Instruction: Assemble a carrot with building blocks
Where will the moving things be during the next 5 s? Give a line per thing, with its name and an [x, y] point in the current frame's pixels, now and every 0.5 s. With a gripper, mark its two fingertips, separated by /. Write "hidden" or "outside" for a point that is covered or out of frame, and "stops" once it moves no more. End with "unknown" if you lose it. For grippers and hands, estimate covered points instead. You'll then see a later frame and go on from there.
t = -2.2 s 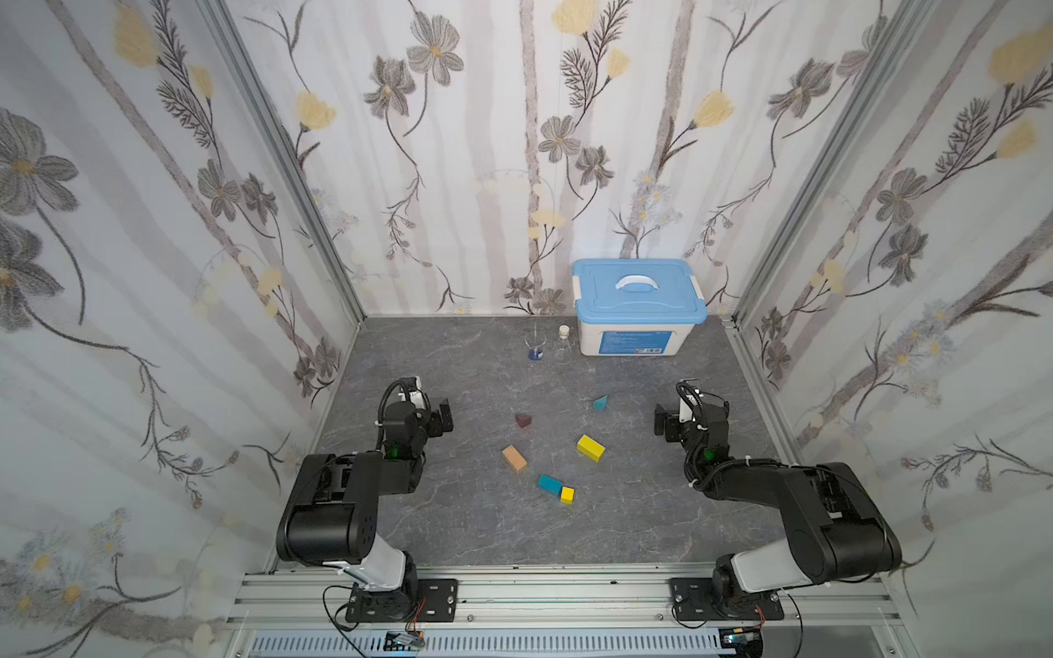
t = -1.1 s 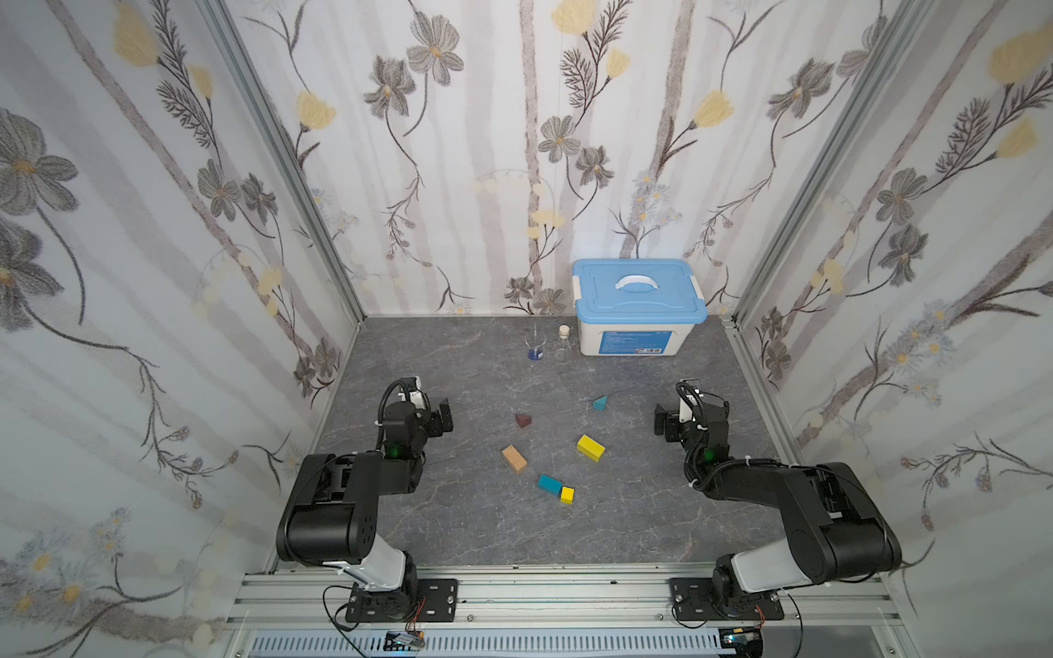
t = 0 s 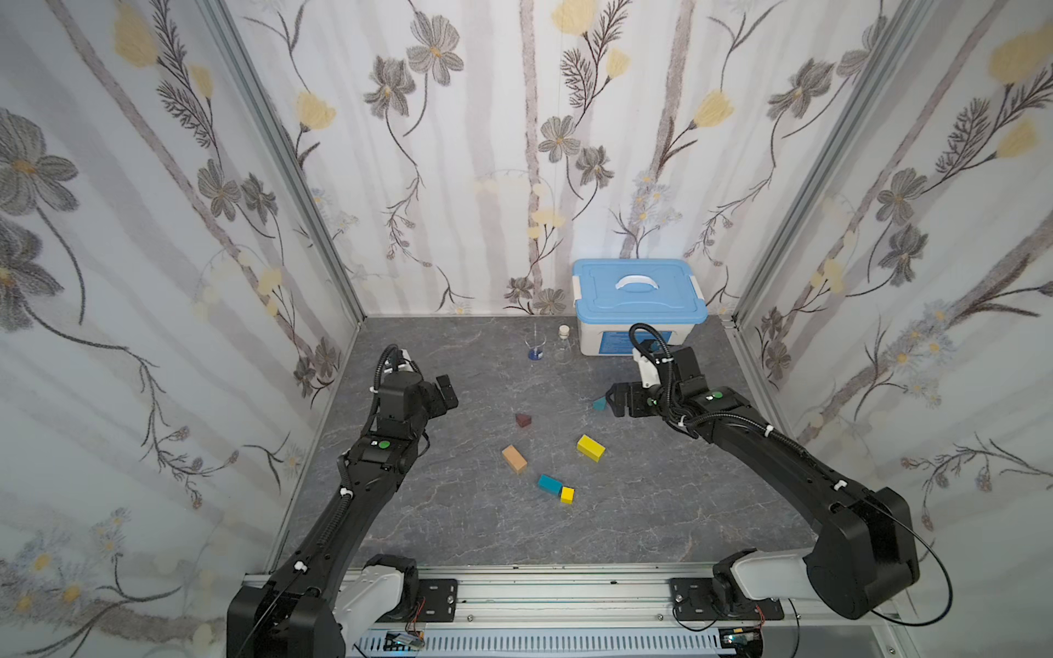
yellow rectangular block: [591, 447] [591, 447] [590, 447] [584, 445] [567, 438] stops
robot's left gripper: [403, 392]/[445, 378] [403, 402]/[442, 381] [413, 403]/[451, 381] [420, 399]/[456, 377] [431, 392]/[465, 369] [443, 401]/[472, 376] [466, 419]/[494, 402] [490, 420]/[514, 408] [510, 418]/[525, 411] [523, 418]/[534, 414] [523, 423]/[534, 419]
robot's right gripper: [607, 397]/[643, 394] [566, 449]/[592, 435] [583, 451]/[609, 436] [580, 450]/[586, 445] [558, 439]/[561, 430] [560, 442]/[562, 428] [563, 426]/[576, 397] [579, 400]/[605, 388] [580, 400]/[606, 391] [582, 416]/[605, 410] [570, 446]/[592, 437]

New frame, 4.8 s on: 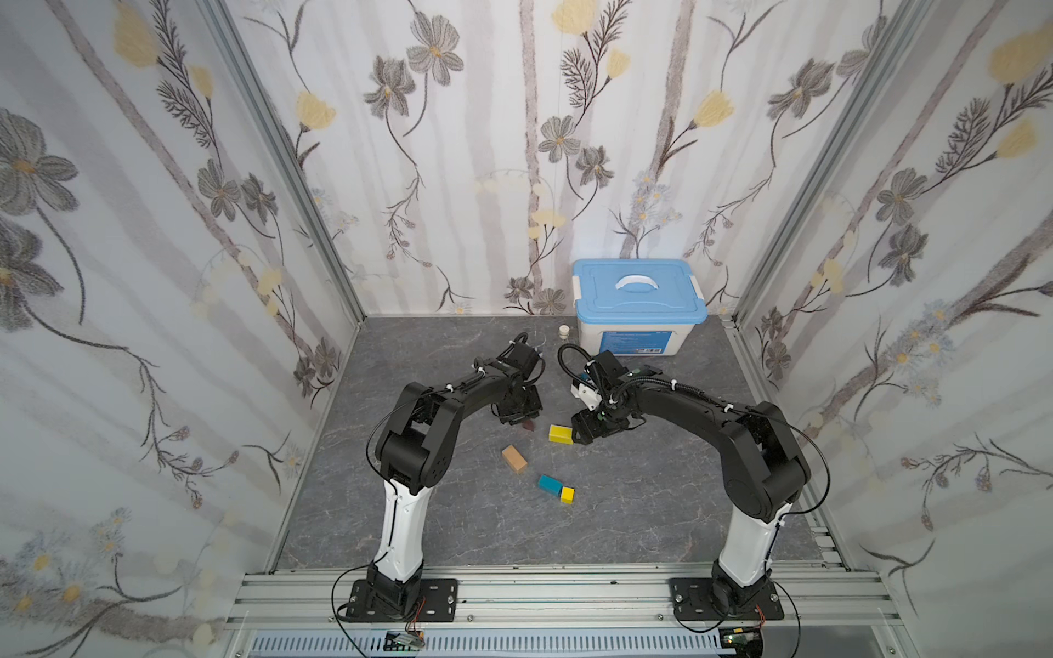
robot's right gripper: [574, 440]/[597, 432] [568, 448]/[589, 440] [569, 441]/[591, 433] [571, 433]/[594, 426] [588, 400]/[611, 399] [593, 400]/[615, 403] [594, 403]/[607, 405] [585, 408]/[594, 409] [569, 414]/[578, 414] [564, 416]/[573, 416] [562, 421]/[573, 420]

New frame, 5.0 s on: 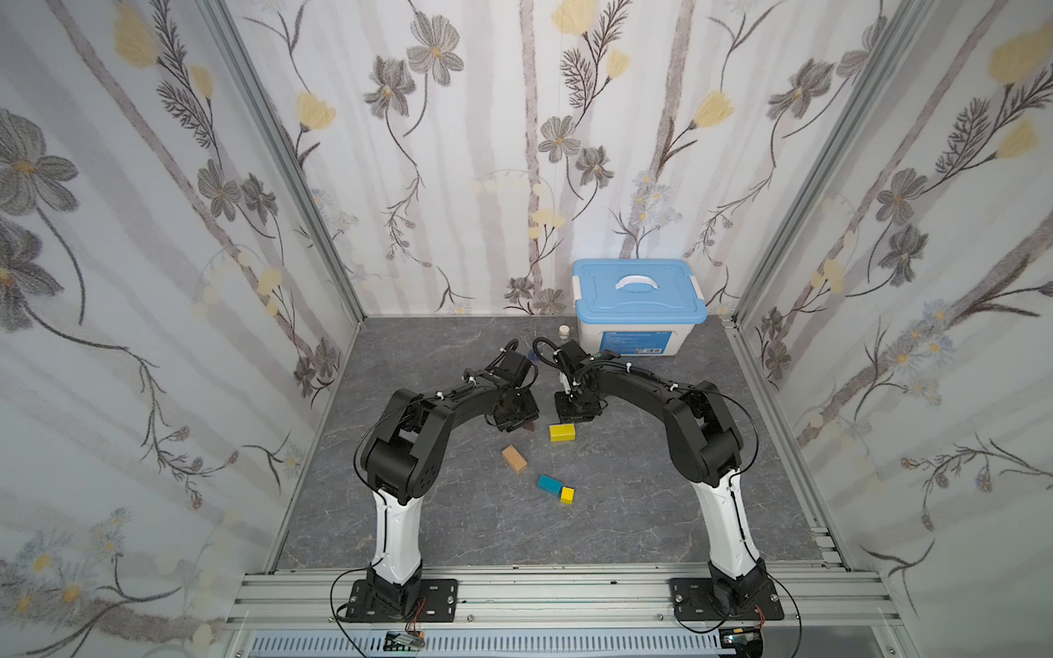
dark red triangular block: [526, 423] [527, 423] [529, 423] [532, 421] [535, 411] [548, 415] stops
robot's left gripper: [522, 423]/[535, 416] [522, 423]/[536, 416] [525, 425]/[536, 419] [530, 422]/[537, 419] [534, 408]/[542, 404] [545, 415]/[554, 411] [546, 417]/[556, 412] [544, 419]/[560, 412] [529, 414]/[553, 402] [526, 417]/[542, 409] [530, 417]/[547, 410]
robot's right gripper: [562, 421]/[573, 420] [559, 417]/[573, 416] [569, 398]/[584, 397] [570, 398]/[585, 398] [570, 398]/[586, 398] [575, 399]/[590, 398] [577, 400]/[593, 399] [580, 400]/[599, 399] [584, 407]/[602, 406] [581, 412]/[598, 411] [575, 415]/[592, 413]

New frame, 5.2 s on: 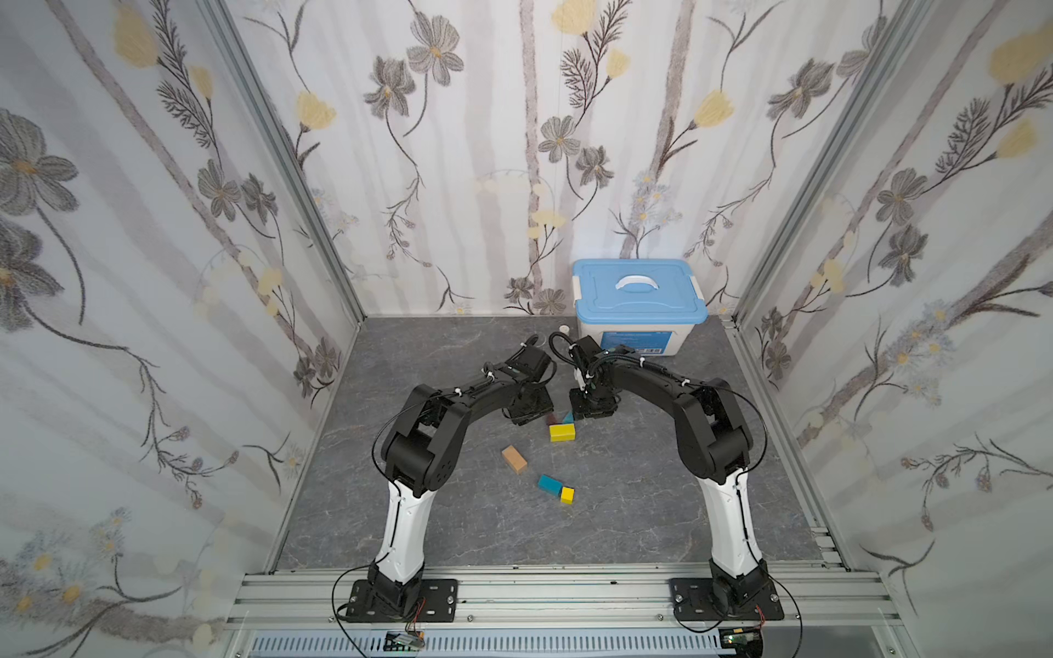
robot's left gripper: [532, 419]/[548, 412] [530, 423]/[547, 416] [520, 427]/[538, 419] [502, 425]/[529, 412] [490, 429]/[522, 411] [489, 430]/[523, 411] [489, 430]/[523, 411] [489, 430]/[523, 411] [488, 430]/[522, 412] [488, 430]/[522, 411] [485, 417]/[520, 398]
robot's right gripper: [575, 418]/[593, 416] [575, 419]/[593, 417] [576, 410]/[594, 408] [558, 396]/[575, 393] [569, 441]/[587, 434] [561, 451]/[577, 446] [560, 447]/[577, 442] [560, 441]/[576, 437] [563, 440]/[580, 437] [567, 439]/[584, 435] [563, 438]/[597, 430]

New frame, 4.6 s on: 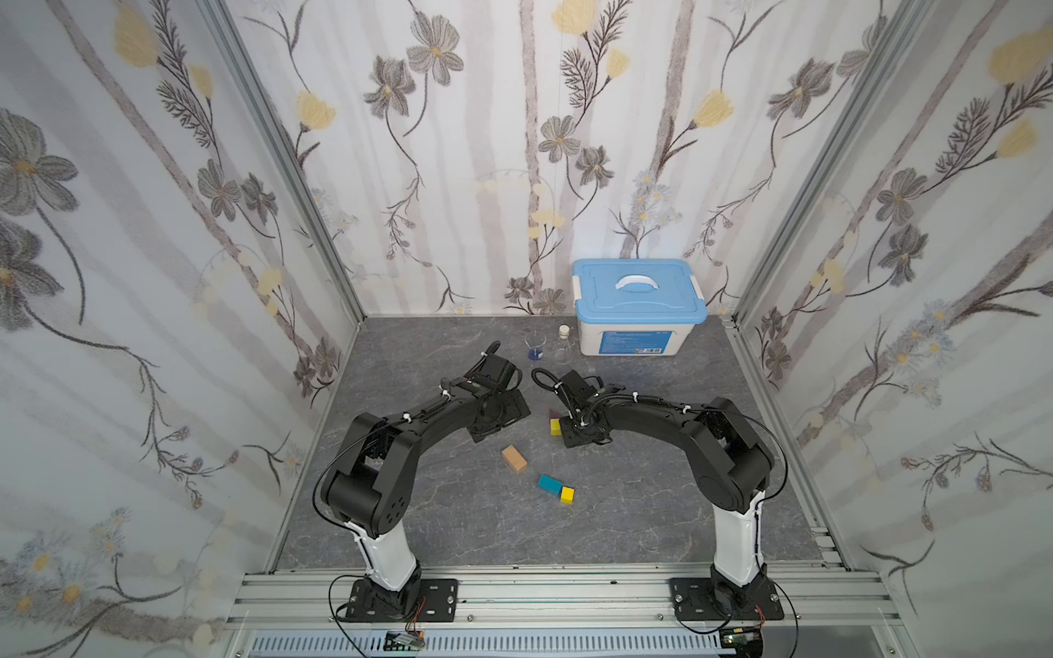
tan rectangular block: [515, 457] [515, 457] [515, 457] hidden [531, 439] [544, 445] [556, 447] stops
robot's left gripper: [488, 430]/[522, 411] [479, 414]/[514, 394] [441, 429]/[474, 402] [427, 455]/[458, 422] [429, 454]/[459, 421] [459, 451]/[491, 423] [491, 456]/[523, 436] [500, 458]/[533, 439] [502, 459]/[535, 441] [508, 456]/[541, 440] [512, 454]/[544, 440]
robot's right gripper: [568, 439]/[585, 435] [557, 440]/[594, 431] [516, 455]/[539, 442] [509, 476]/[525, 463] [520, 466]/[528, 459] [556, 460]/[561, 451] [561, 464]/[566, 456] [566, 462]/[580, 442] [571, 463]/[586, 447] stops

